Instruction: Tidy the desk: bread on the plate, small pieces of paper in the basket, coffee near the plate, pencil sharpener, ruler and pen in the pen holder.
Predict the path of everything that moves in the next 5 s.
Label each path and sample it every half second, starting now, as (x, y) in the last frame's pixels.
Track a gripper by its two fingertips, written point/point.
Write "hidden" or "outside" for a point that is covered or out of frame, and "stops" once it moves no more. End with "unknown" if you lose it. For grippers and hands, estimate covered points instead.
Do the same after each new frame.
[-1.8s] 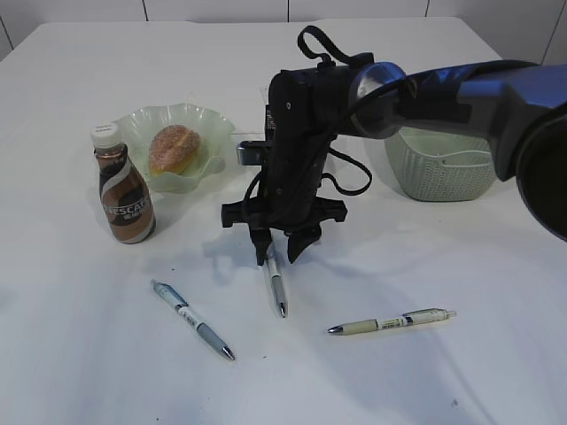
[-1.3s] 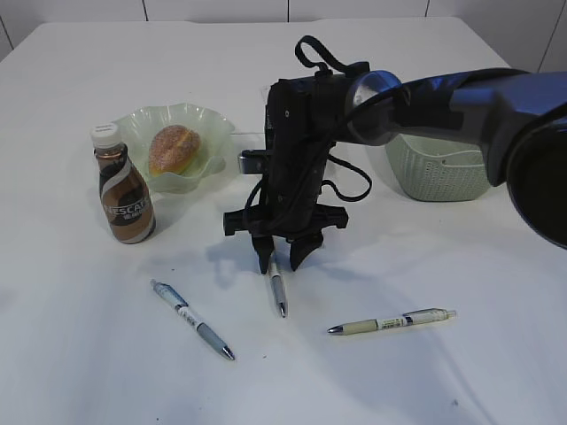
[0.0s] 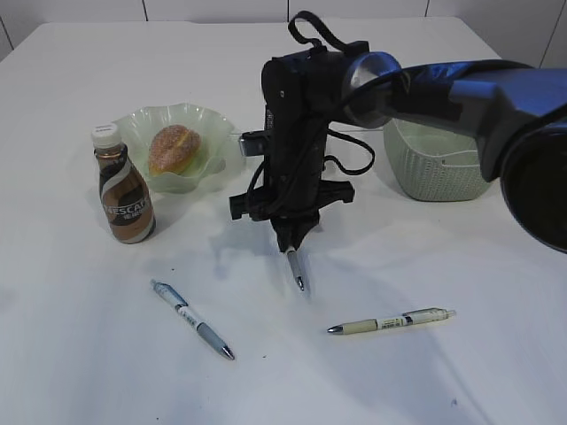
white pen with gray grip: (291, 249) (293, 193) (295, 137) (308, 77) (305, 46) (298, 29) (270, 46) (279, 64) (276, 78) (278, 99) (280, 120)
robot's left gripper: outside outside outside outside outside outside/(4, 151) outside/(5, 146) outside/(9, 130) outside/(9, 130) outside/(9, 129) outside/(10, 125)
robot's right gripper: (287, 245)/(294, 244) (286, 199)/(293, 197) (283, 149)/(290, 147) (313, 63)/(321, 60) (291, 25)/(298, 22) (279, 31)/(286, 29) (271, 44)/(277, 42) (280, 70)/(285, 68) (277, 86)/(283, 83) (276, 91)/(292, 85) (300, 81)/(317, 73)

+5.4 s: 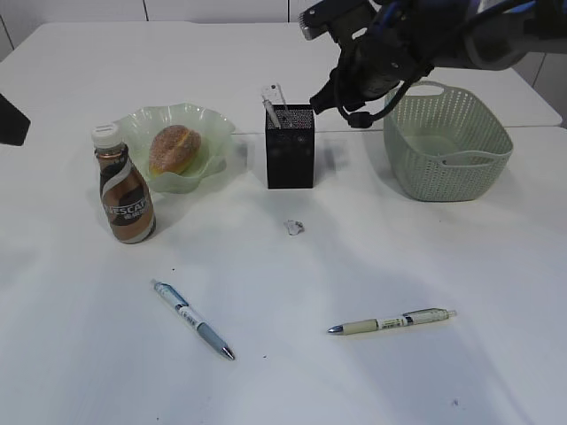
robot's left gripper: outside/(14, 129) outside/(13, 162) outside/(2, 197) outside outside outside stops
robot's right gripper: (349, 98)/(367, 87) (375, 143)/(392, 134) (356, 176)/(375, 172) (292, 195)/(313, 186) (231, 252)/(255, 231) (176, 265)/(201, 247) (175, 299)/(200, 280) (182, 312)/(207, 292) stops

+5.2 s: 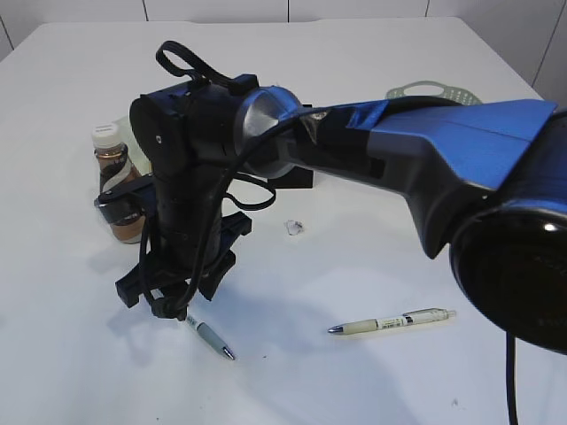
blue pen: (193, 320) (193, 320) (193, 320) (193, 320) (193, 320) (191, 310) (188, 287) (184, 263) (194, 220) (227, 145) (227, 64)
robot's right gripper: (182, 311)/(208, 293) (182, 311)/(208, 293) (182, 311)/(208, 293) (187, 323)/(213, 305) (190, 332)/(215, 314) (197, 325)/(214, 312) (201, 317)/(208, 312) (184, 290)/(192, 285) (190, 223)/(198, 219) (232, 139)/(240, 134) (221, 62)/(229, 57)

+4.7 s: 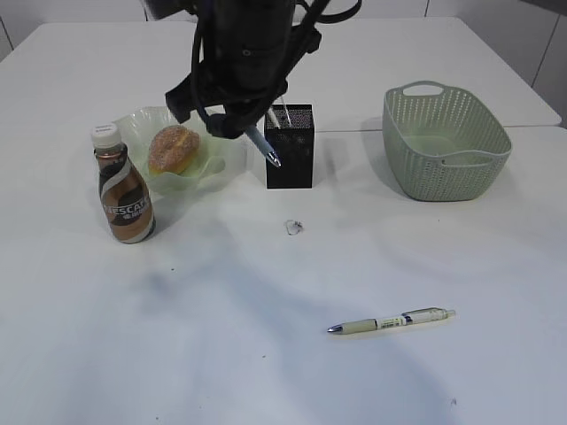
blue pen: (238, 119) (222, 37) (237, 20) (266, 6) (274, 30) (282, 45) (283, 57) (284, 72) (286, 89) (289, 115) (292, 135)
robot's left gripper: outside outside outside outside outside outside/(2, 171) outside/(9, 167) outside/(9, 166) outside/(10, 163) outside/(16, 159) outside/(18, 159)
robot's right gripper: (243, 121)/(251, 117) (215, 33)/(224, 28) outside (262, 4)/(270, 1) (270, 39)/(277, 37) (285, 56)/(292, 54) (286, 78)/(292, 76) (286, 91)/(292, 88) (289, 99)/(295, 97) (287, 111)/(305, 103) (299, 104)/(320, 97)

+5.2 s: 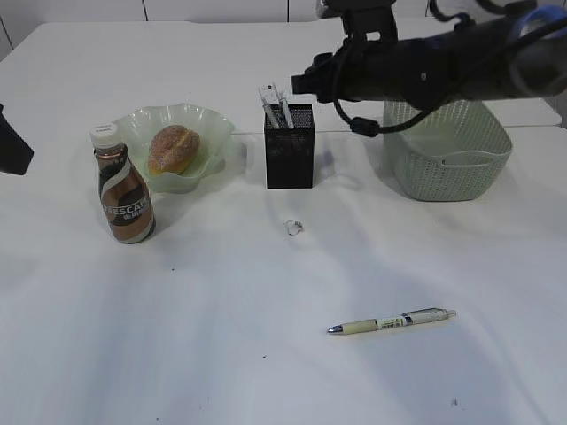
robot's left gripper: outside/(18, 159) outside/(18, 161) outside/(8, 187) outside outside outside outside outside outside stops
robot's right gripper: (312, 80)/(335, 76) (342, 76)/(368, 73) (384, 144)/(414, 142) (407, 188)/(440, 186) (403, 184)/(459, 187) (399, 178)/(456, 196) (406, 202)/(460, 230) (436, 278)/(494, 310) (412, 268)/(460, 306) (395, 285)/(436, 323) (402, 275)/(444, 310)

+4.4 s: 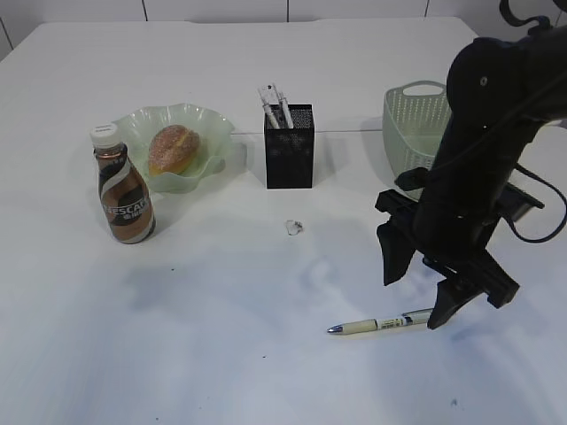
robot's right gripper: (395, 285)/(436, 323) (404, 279)/(447, 315) (380, 263)/(415, 301) (381, 288)/(417, 325) (382, 304)/(418, 340) (379, 303)/(413, 339) (379, 300)/(413, 337) (378, 297)/(412, 333) (377, 305)/(411, 340) (377, 308)/(403, 336) (383, 318)/(398, 331)

